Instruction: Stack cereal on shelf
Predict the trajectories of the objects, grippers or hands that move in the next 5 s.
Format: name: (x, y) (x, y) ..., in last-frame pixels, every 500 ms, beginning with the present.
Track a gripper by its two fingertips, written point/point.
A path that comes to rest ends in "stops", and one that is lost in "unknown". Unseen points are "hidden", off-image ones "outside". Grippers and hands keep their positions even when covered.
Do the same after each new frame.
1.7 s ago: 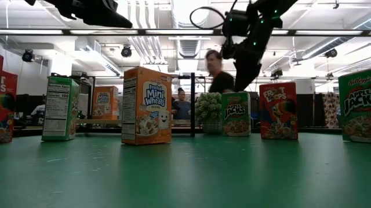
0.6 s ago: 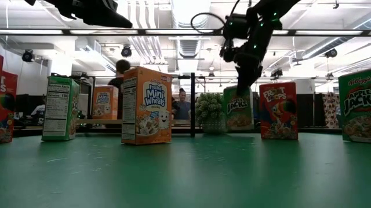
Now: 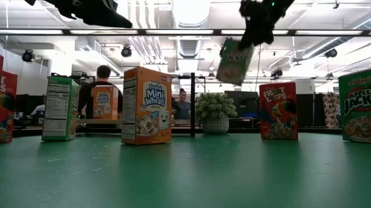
green Apple Jacks cereal box: (235, 62) (204, 38) (173, 36) (149, 65) (153, 85) (169, 99) (172, 99) stops
robot's left gripper: (131, 26)/(131, 26) (131, 26)/(131, 26) (131, 25)/(131, 25) (131, 25)/(131, 25) (132, 23)/(132, 23) (132, 23)/(132, 23) (132, 22)/(132, 22) (139, 24)/(139, 24) (144, 30)/(144, 30) (146, 29)/(146, 29) (148, 24)/(148, 24)
robot's right gripper: (237, 47)/(239, 50) (215, 12)/(217, 17) (176, 24)/(178, 27) (153, 59)/(156, 60) (150, 77)/(153, 77) (152, 79)/(156, 78) (163, 65)/(166, 66) (179, 80)/(179, 80) (174, 79)/(174, 79) (176, 76)/(176, 76) (177, 76)/(177, 76)

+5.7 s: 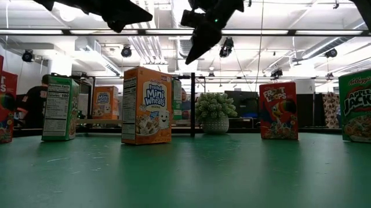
robot's left gripper: (151, 16)/(151, 16) (153, 5)/(153, 5) (155, 9)/(155, 9) (152, 16)/(152, 16) (144, 29)/(144, 29) (141, 32)/(141, 32) (142, 31)/(142, 31) (142, 31)/(142, 31) (141, 33)/(141, 33) (141, 21)/(141, 21) (140, 23)/(140, 23)
robot's right gripper: (186, 64)/(186, 64) (192, 57)/(192, 57) (193, 52)/(193, 52) (190, 50)/(190, 50) (175, 69)/(175, 69) (177, 80)/(177, 80) (165, 84)/(165, 84) (165, 83)/(165, 83) (160, 64)/(160, 64) (150, 65)/(150, 65) (159, 70)/(159, 70)

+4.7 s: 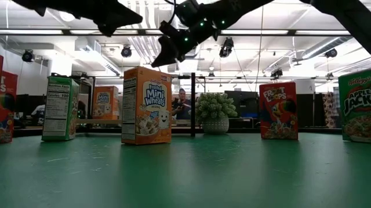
robot's left gripper: (141, 20)/(141, 20) (140, 24)/(140, 24) (126, 16)/(126, 16) (121, 9)/(121, 9) stops
robot's right gripper: (151, 66)/(151, 66) (155, 71)/(155, 71) (147, 60)/(147, 60) (158, 76)/(158, 76) (165, 83)/(165, 83) (159, 71)/(159, 71) (154, 81)/(154, 81) (163, 86)/(163, 86) (166, 84)/(166, 84) (162, 82)/(162, 82) (167, 87)/(167, 87)

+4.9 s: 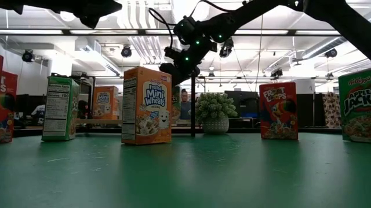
robot's left gripper: (121, 8)/(121, 8) (121, 8)/(121, 8) (121, 8)/(121, 8) (121, 8)/(121, 8) (121, 8)/(121, 8) (121, 8)/(121, 8) (121, 8)/(121, 8) (121, 8)/(121, 8) (123, 12)/(123, 12) (122, 35)/(122, 35) (140, 25)/(140, 25)
robot's right gripper: (167, 87)/(167, 87) (164, 84)/(164, 84) (160, 76)/(160, 76) (165, 86)/(165, 86) (165, 86)/(165, 86) (168, 87)/(168, 87) (163, 69)/(163, 69) (159, 52)/(159, 52) (172, 45)/(172, 45) (177, 48)/(177, 48) (186, 56)/(186, 56)

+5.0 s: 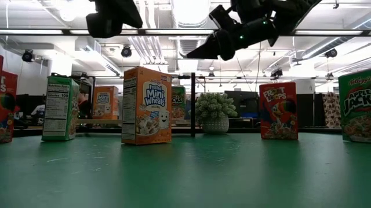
robot's left gripper: (140, 25)/(140, 25) (109, 11)/(109, 11) outside outside outside outside outside outside outside outside outside
robot's right gripper: (186, 56)/(186, 56) (196, 42)/(196, 42) (195, 31)/(195, 31) (195, 32)/(195, 32) (195, 33)/(195, 33) (195, 35)/(195, 35) (196, 32)/(196, 32) stops

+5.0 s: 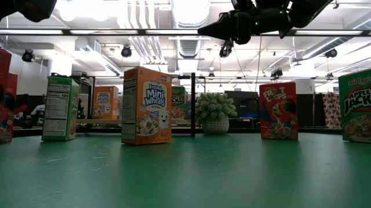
red Froot Loops cereal box: (2, 91) (2, 84) (77, 39) (114, 47) (130, 62) hidden hidden hidden hidden hidden hidden
robot's left gripper: outside outside (82, 4)/outside (123, 33)/(119, 29) (136, 56)/(133, 56) (136, 86)/(132, 87) (140, 88)/(136, 88) stops
robot's right gripper: (197, 31)/(197, 31) (197, 31)/(197, 31) (197, 33)/(197, 33) (202, 35)/(202, 35) (204, 42)/(204, 42) (205, 45)/(205, 45) stops

